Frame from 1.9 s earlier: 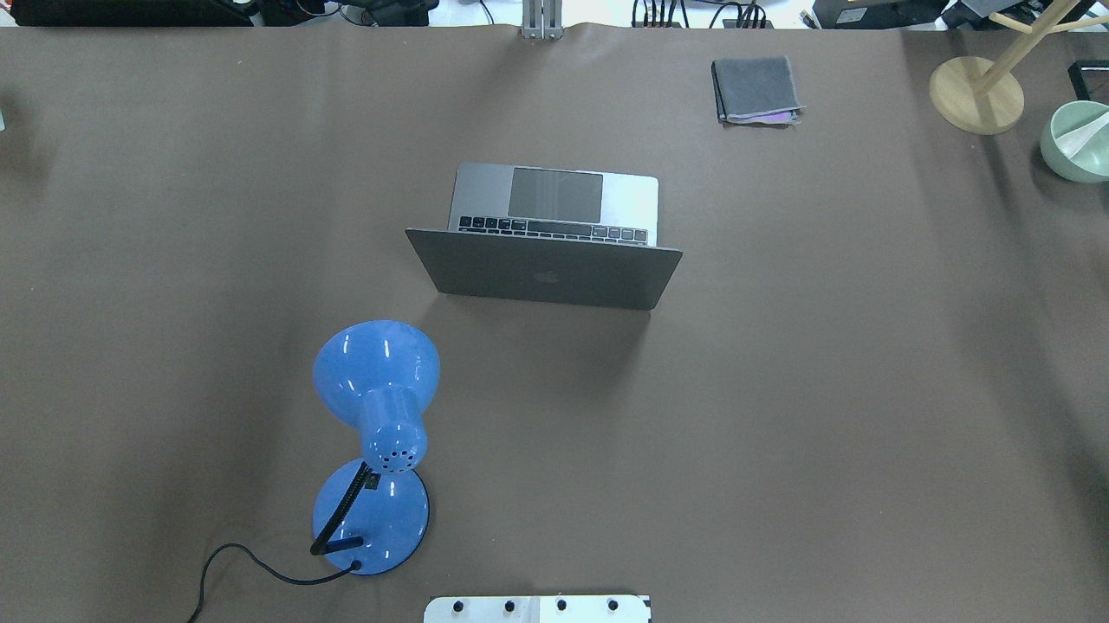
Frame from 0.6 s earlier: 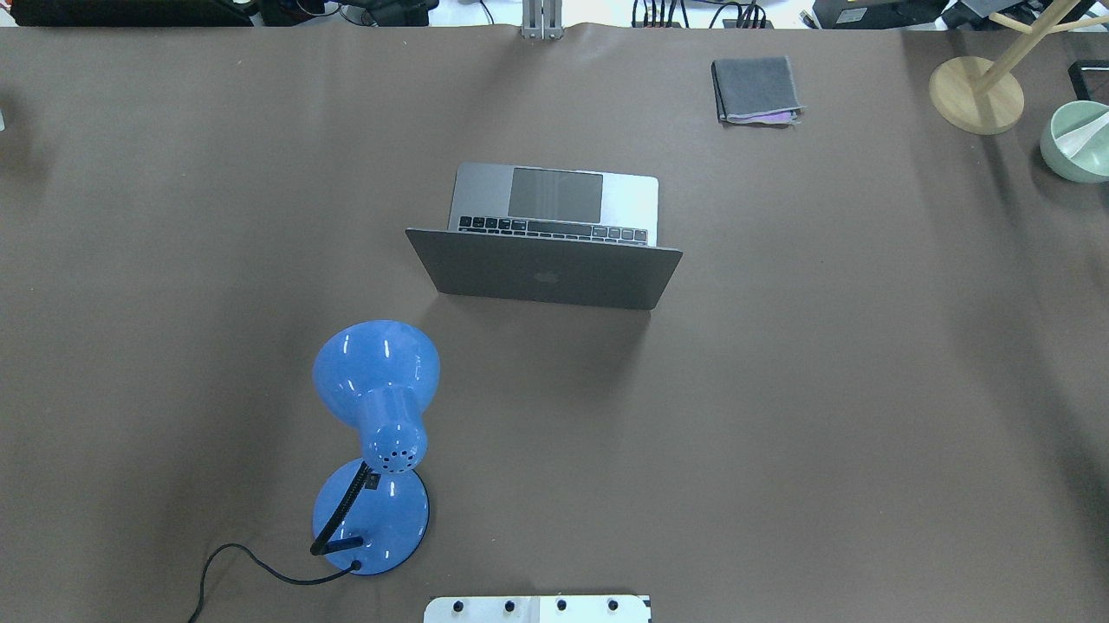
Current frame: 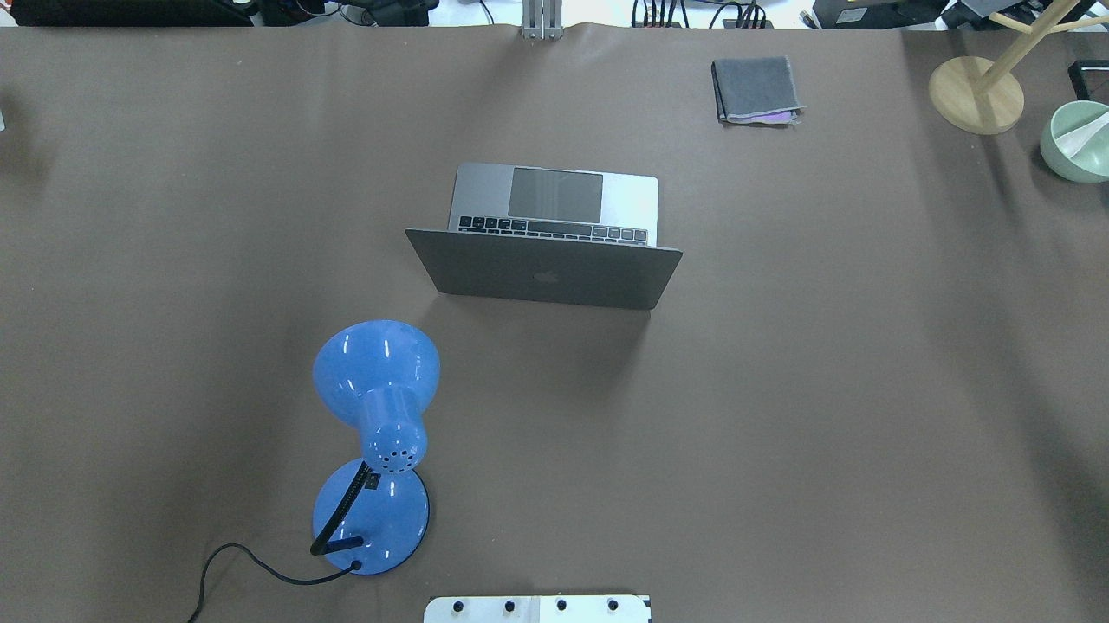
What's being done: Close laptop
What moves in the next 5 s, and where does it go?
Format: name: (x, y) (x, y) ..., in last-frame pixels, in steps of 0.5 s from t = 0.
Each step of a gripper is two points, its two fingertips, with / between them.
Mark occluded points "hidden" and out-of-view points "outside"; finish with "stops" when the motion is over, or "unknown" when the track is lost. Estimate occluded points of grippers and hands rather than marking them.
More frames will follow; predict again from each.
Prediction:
robot's left gripper: outside outside outside outside outside outside/(11, 171) (77, 185)/(119, 188) (157, 211)/(175, 211) (248, 244)/(248, 244) (334, 282)/(334, 282) (407, 290)/(407, 290)
robot's right gripper: outside outside outside outside (1079, 255)/outside (940, 275)/(983, 269) (820, 303)/(875, 307) (798, 334)/(812, 336) (768, 358)/(768, 358) (686, 380)/(686, 380) (659, 363)/(659, 363)

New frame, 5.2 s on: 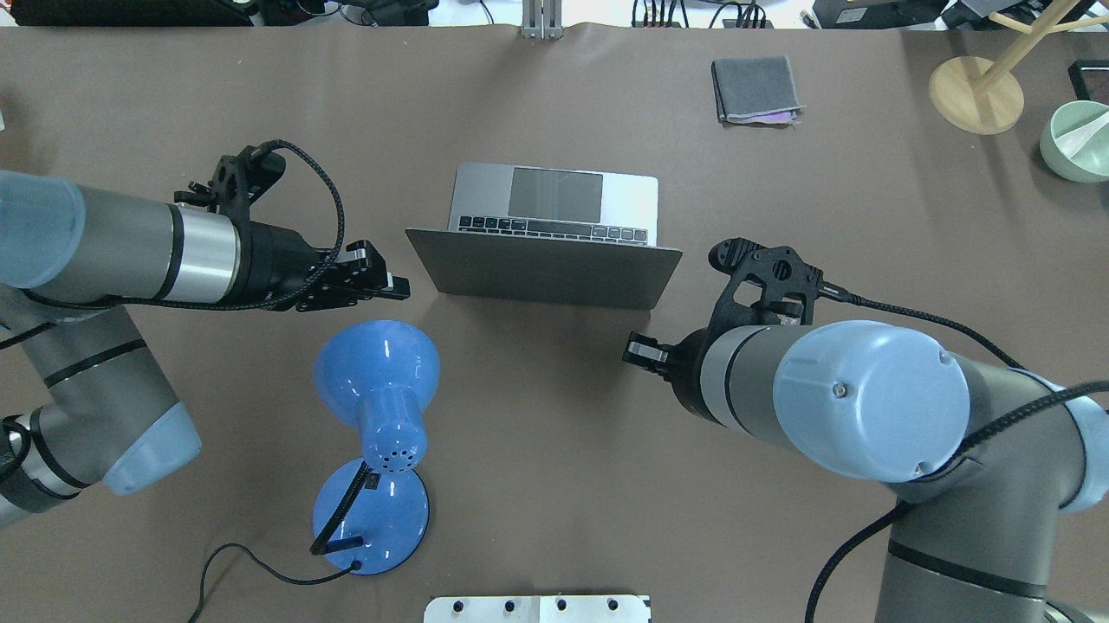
robot's left gripper: (422, 289)/(422, 289) (435, 289)/(435, 289) (445, 279)/(445, 279) (450, 262)/(450, 262) (436, 240)/(437, 240) (445, 227)/(445, 227) (447, 227)/(447, 227) (452, 221)/(452, 221) (452, 210)/(453, 210) (453, 200)/(453, 200) (458, 185)/(458, 185)
robot's right gripper: (658, 335)/(658, 335) (648, 294)/(648, 294) (653, 269)/(653, 269) (656, 261)/(656, 261) (655, 260)/(655, 260) (657, 263)/(657, 263) (658, 265)/(658, 265) (652, 257)/(652, 257) (652, 237)/(652, 237) (648, 206)/(648, 206) (639, 177)/(639, 177)

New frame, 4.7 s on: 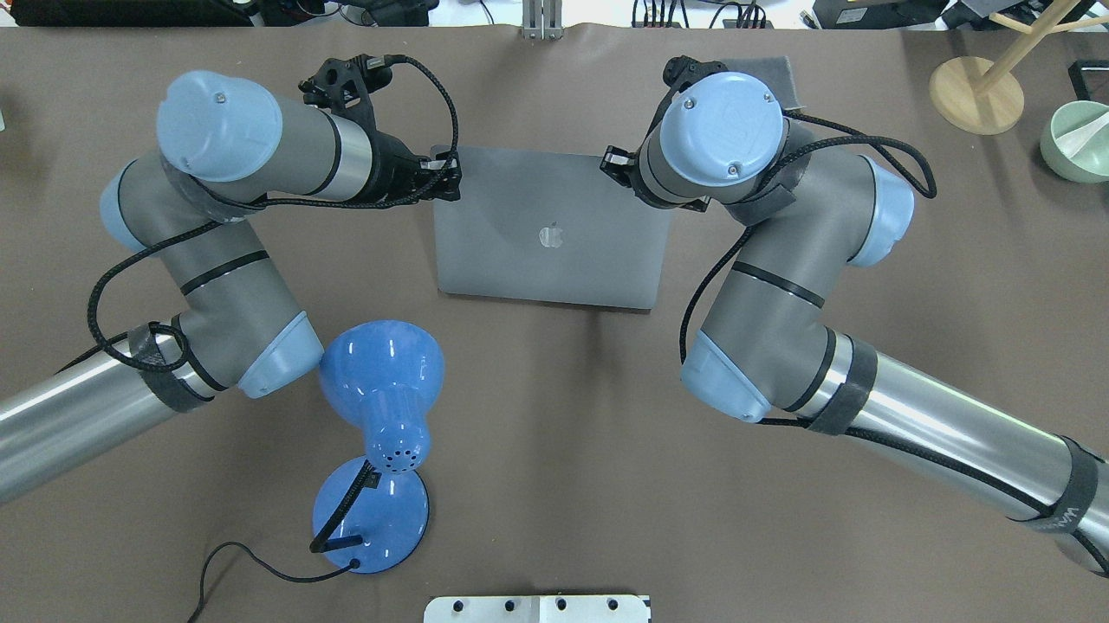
robot's left gripper: (456, 193)/(456, 193) (461, 170)/(461, 170) (462, 143)/(462, 143) (457, 139)/(457, 139) (450, 154)/(451, 154) (459, 175)/(459, 175) (468, 165)/(469, 165) (463, 133)/(463, 133) (400, 150)/(401, 150) (273, 172)/(291, 174) (50, 154)/(123, 171)
robot's right gripper: (643, 191)/(643, 191) (636, 170)/(636, 170) (628, 166)/(628, 166) (623, 169)/(623, 169) (614, 174)/(614, 174) (615, 182)/(615, 182) (609, 171)/(609, 171) (616, 153)/(616, 153) (672, 162)/(672, 162) (735, 166)/(783, 171) (853, 191)/(932, 190)

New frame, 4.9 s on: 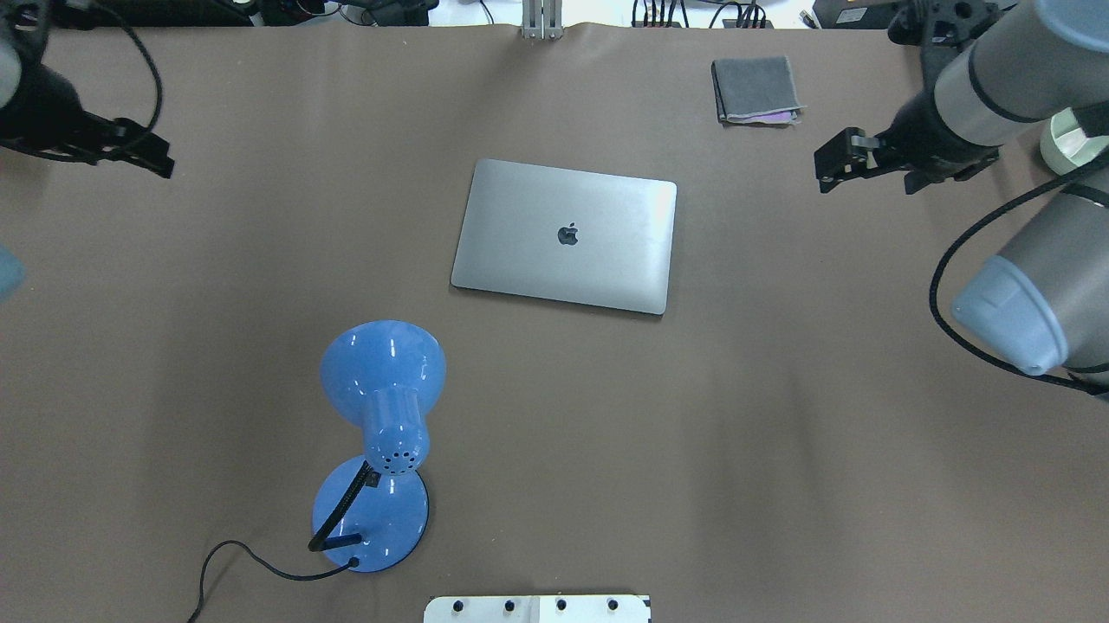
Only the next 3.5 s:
robot's left gripper: (110, 159)/(172, 171) outside outside outside outside outside outside outside
robot's right gripper: (822, 184)/(900, 185) (982, 222)/(1060, 211) outside outside outside outside outside outside

